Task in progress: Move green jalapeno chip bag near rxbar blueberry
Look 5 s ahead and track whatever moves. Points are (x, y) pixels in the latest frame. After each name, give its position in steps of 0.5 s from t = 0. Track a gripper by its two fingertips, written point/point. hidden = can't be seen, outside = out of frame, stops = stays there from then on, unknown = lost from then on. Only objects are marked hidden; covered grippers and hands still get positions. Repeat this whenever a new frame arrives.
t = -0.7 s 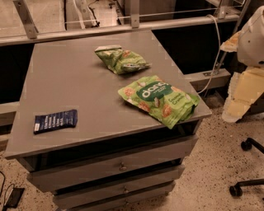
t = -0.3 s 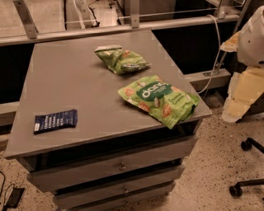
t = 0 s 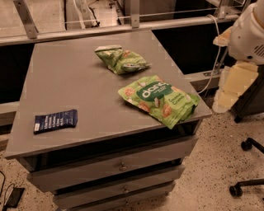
green jalapeno chip bag: (121, 60) (121, 60) (121, 60) (121, 60) (121, 60) (121, 60) (120, 59) (119, 58) (118, 57) (116, 56) (113, 54)
robot gripper: (218, 110)/(214, 42) (186, 90)/(189, 30) (165, 76)/(174, 23) (153, 69)/(166, 19) (144, 68)/(158, 24) (135, 68)/(149, 32) (131, 69)/(141, 44) (127, 70)/(134, 56) (126, 69)/(130, 60) (125, 68)/(129, 60) (123, 56)/(125, 49)

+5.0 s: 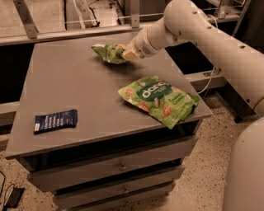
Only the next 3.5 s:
green jalapeno chip bag: (113, 54) (108, 38) (94, 33) (68, 38) (50, 47) (40, 56) (39, 60) (38, 61)
robot gripper: (123, 56)/(125, 49) (117, 37)/(120, 29) (106, 31)/(107, 23) (84, 36)/(82, 25) (70, 43)/(67, 30) (65, 51)/(59, 37) (65, 54)/(58, 39) (64, 55)/(57, 40)

